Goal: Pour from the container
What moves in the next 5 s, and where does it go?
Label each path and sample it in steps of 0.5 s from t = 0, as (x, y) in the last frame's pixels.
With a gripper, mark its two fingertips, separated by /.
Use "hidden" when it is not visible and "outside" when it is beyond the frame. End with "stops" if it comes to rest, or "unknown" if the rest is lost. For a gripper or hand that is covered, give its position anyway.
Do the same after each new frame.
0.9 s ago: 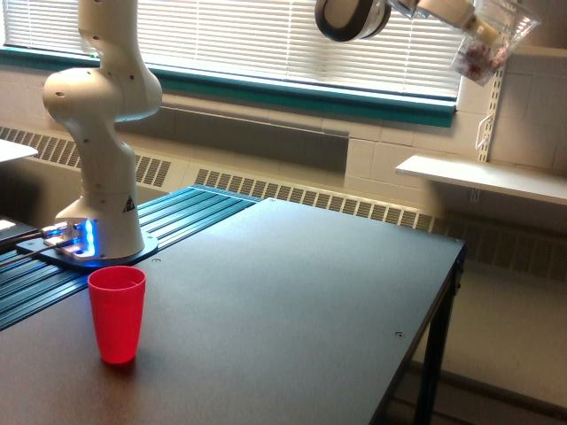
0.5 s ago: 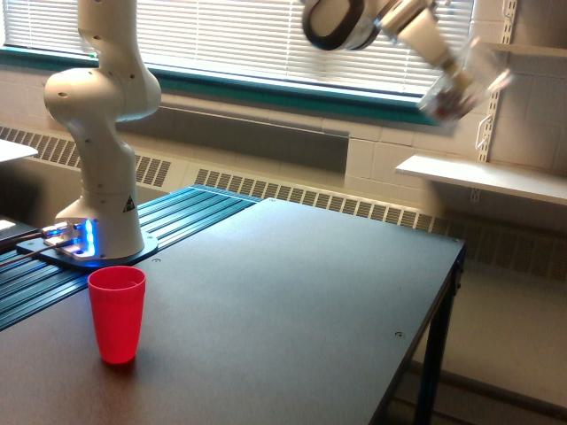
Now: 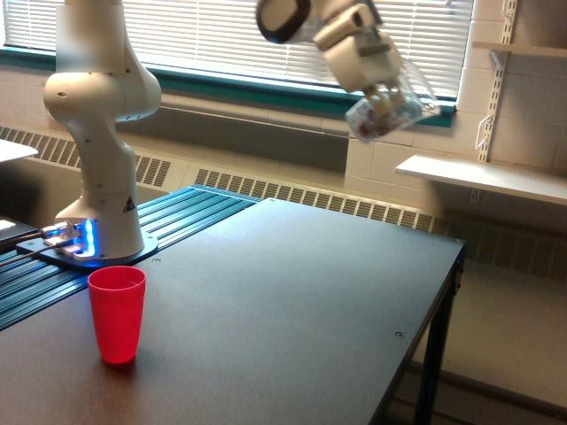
clear plastic cup: (392, 104) (340, 102) (282, 110) (226, 134) (205, 165) (184, 162) (156, 169) (128, 182) (109, 197) (97, 204) (89, 207)
red and white wrapped candies: (374, 123) (320, 119) (263, 122) (218, 139) (198, 168) (178, 167) (148, 172) (120, 184) (102, 196) (91, 203) (84, 206)
gripper: (391, 108)/(393, 107) (340, 97)/(342, 96) (277, 121)/(281, 120) (226, 130)/(230, 130) (200, 164)/(205, 164) (182, 163)/(186, 163) (154, 165)/(159, 165) (125, 178)/(130, 178) (103, 192)/(108, 192) (94, 200)/(99, 200) (84, 200)/(89, 200)

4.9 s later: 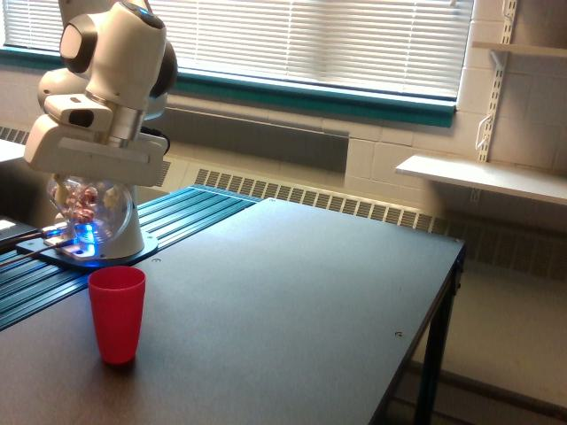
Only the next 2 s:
clear plastic cup: (90, 206) (86, 208) (97, 212) (105, 210) (112, 208)
red and white wrapped candies: (84, 205) (81, 210) (94, 219) (108, 235) (120, 248)
gripper: (86, 200)/(91, 201) (81, 201)/(86, 201) (90, 203)/(95, 204) (102, 202)/(106, 203) (107, 201)/(112, 202)

